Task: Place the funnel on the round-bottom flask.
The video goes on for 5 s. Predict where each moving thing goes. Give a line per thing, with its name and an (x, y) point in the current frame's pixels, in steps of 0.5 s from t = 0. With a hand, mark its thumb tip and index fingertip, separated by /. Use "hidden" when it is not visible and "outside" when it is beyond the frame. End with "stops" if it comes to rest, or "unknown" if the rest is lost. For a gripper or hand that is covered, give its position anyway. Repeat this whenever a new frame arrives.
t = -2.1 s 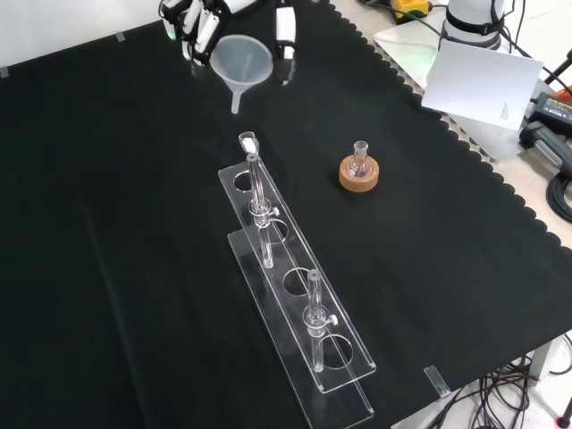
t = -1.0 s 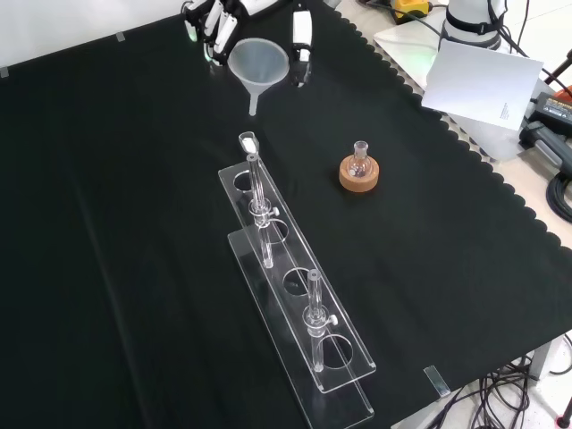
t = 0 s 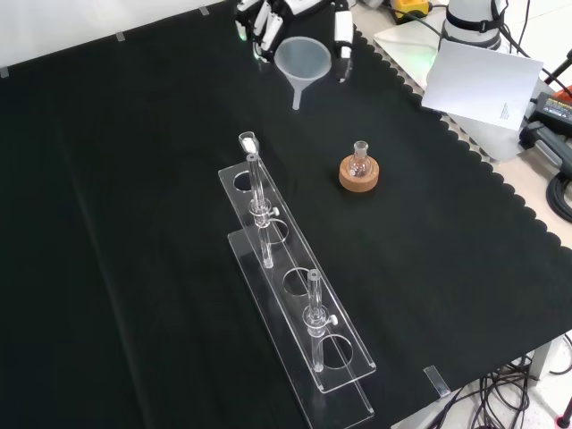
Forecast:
translucent plastic funnel: (301, 67) (314, 71) (327, 76) (340, 81) (353, 86) (365, 90) (372, 93) (366, 93) (361, 95) (358, 100) (356, 103)
five-fingered robot hand: (342, 80)/(264, 70) (354, 84)/(277, 74) (366, 88)/(290, 79) (379, 94)/(304, 83) (392, 99)/(318, 88) (403, 102)/(331, 93) (410, 103)/(339, 96) (402, 103)/(332, 96) (397, 105)/(328, 98) (394, 111)/(325, 104) (391, 114)/(323, 107)

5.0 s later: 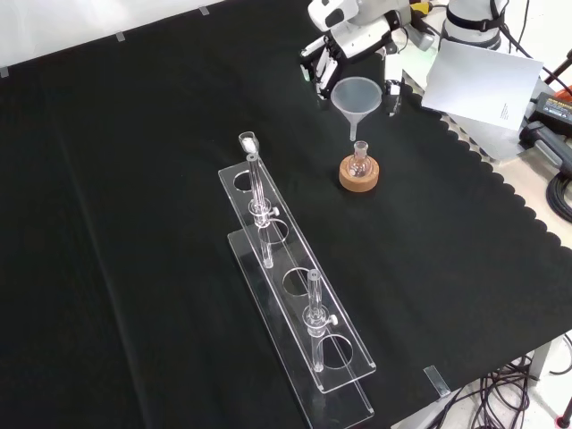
translucent plastic funnel: (356, 103) (362, 106) (364, 108) (359, 111) (358, 118) (363, 125) stops
five-fingered robot hand: (391, 114)/(323, 107) (398, 116)/(329, 110) (399, 119)/(331, 112) (395, 121)/(327, 114) (392, 128)/(326, 122) (398, 135)/(332, 130) (401, 139)/(336, 135) (401, 141)/(336, 136) (402, 142)/(337, 136) (399, 137)/(335, 132) (396, 136)/(333, 131)

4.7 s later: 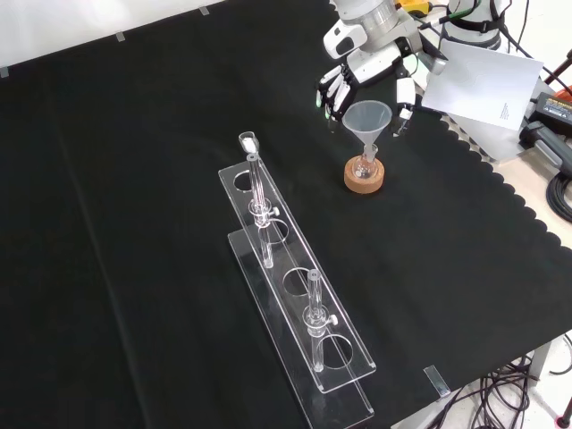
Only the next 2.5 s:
five-fingered robot hand: (397, 134)/(333, 130) (396, 137)/(333, 133) (395, 141)/(327, 133) (400, 141)/(323, 130) (408, 137)/(321, 122) (416, 117)/(319, 100)

